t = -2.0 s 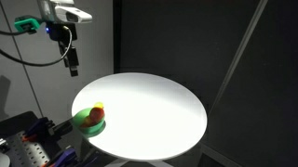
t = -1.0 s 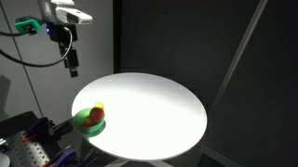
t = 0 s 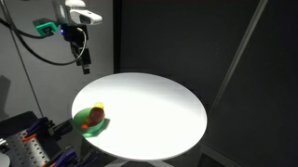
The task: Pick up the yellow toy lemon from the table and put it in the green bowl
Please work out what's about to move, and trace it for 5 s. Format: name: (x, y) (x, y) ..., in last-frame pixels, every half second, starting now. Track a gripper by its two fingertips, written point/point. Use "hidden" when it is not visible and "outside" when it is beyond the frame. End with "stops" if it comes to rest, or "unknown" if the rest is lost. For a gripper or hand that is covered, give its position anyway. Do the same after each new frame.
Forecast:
gripper: (86, 74)/(80, 67) (94, 72)/(87, 65) (99, 70)/(92, 63) (101, 68)/(92, 62) (102, 72)/(91, 67) (102, 77)/(91, 71) (104, 81)/(92, 76) (104, 83)/(93, 78) stops

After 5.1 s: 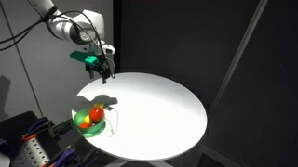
gripper: (104, 84)/(92, 79) (103, 86)/(93, 80) (104, 88)/(95, 83) (103, 92)/(95, 86) (102, 96)/(95, 90) (103, 99)/(96, 94) (102, 103)/(95, 97) (103, 104)/(96, 99) (104, 105)/(98, 100) (104, 107)/(98, 102) (103, 108)/(98, 104)

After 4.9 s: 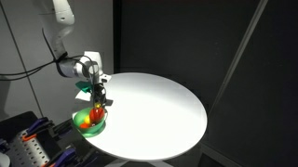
yellow toy lemon: (99, 106) (99, 106) (99, 100) (97, 94) (92, 90) (85, 89) (82, 92) (81, 98) (81, 104) (82, 110) (83, 110)
gripper: (103, 108)/(97, 103) (103, 108)/(99, 105) (103, 101)/(99, 98) (101, 94)/(97, 91) (96, 90)/(92, 87) (88, 90)/(84, 86) (85, 93)/(80, 90) (84, 100)/(80, 96) (85, 105)/(81, 100) (85, 112)/(79, 105) (85, 111)/(79, 105)

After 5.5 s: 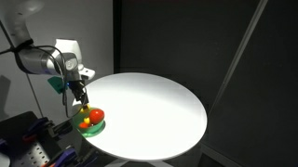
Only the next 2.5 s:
yellow toy lemon: (84, 109) (80, 119) stops
gripper: (85, 109)/(79, 102) (85, 96)/(79, 90) (79, 92)/(76, 85) (77, 88)/(74, 82) stops

